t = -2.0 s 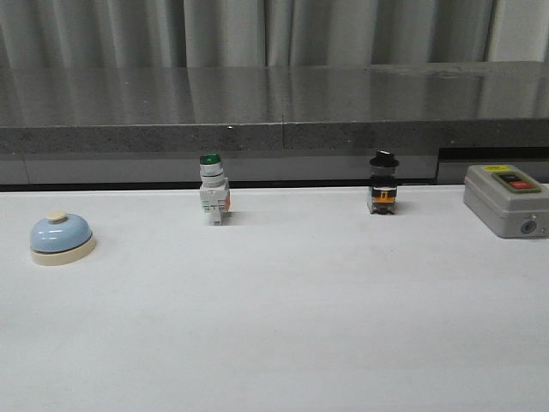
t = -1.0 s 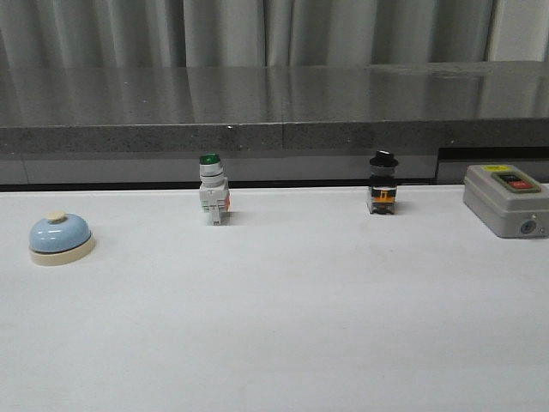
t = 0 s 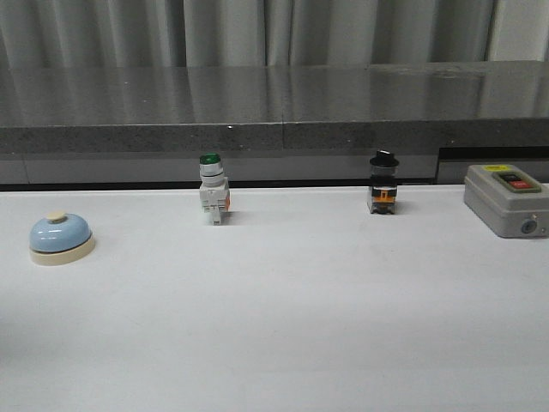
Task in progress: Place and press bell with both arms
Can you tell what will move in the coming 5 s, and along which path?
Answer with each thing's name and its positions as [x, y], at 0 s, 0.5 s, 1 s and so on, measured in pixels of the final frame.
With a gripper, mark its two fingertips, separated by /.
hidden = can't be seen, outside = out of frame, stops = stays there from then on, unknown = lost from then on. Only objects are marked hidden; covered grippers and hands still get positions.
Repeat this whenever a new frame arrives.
blue bell with cream base: [62, 239] [62, 239] [62, 239] [62, 239] [57, 239] [81, 199] [202, 190] [282, 241] [289, 271] stops
robot's left gripper: outside outside/[11, 159] [35, 213]/[92, 202] [33, 235]/[88, 230] [38, 248]/[80, 245] [61, 212]/[99, 209] [187, 192]/[224, 196] [277, 247]/[317, 258] [274, 270]/[320, 283] [280, 242]/[332, 255] [290, 101]/[296, 101]

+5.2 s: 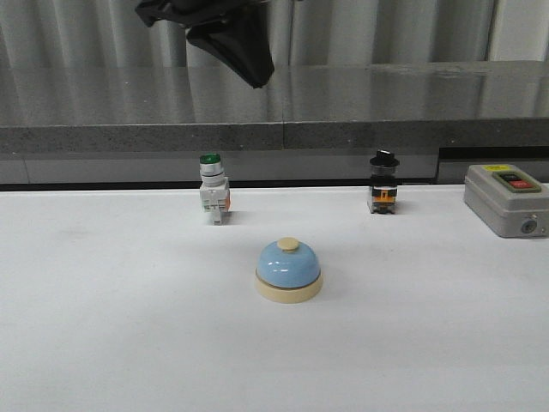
robot's left gripper: [263, 80]/[263, 80] [120, 47]/[120, 47] outside outside outside outside outside stops

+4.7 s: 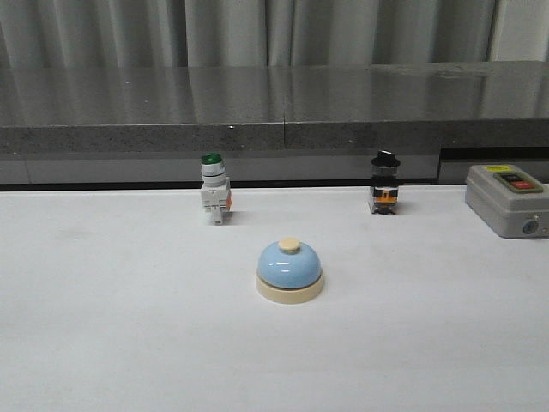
robot's right gripper: outside [521, 113]/[521, 113] [324, 147]/[324, 147] [291, 216]/[291, 216] [291, 243]/[291, 243] [392, 138]/[392, 138] outside outside outside outside outside

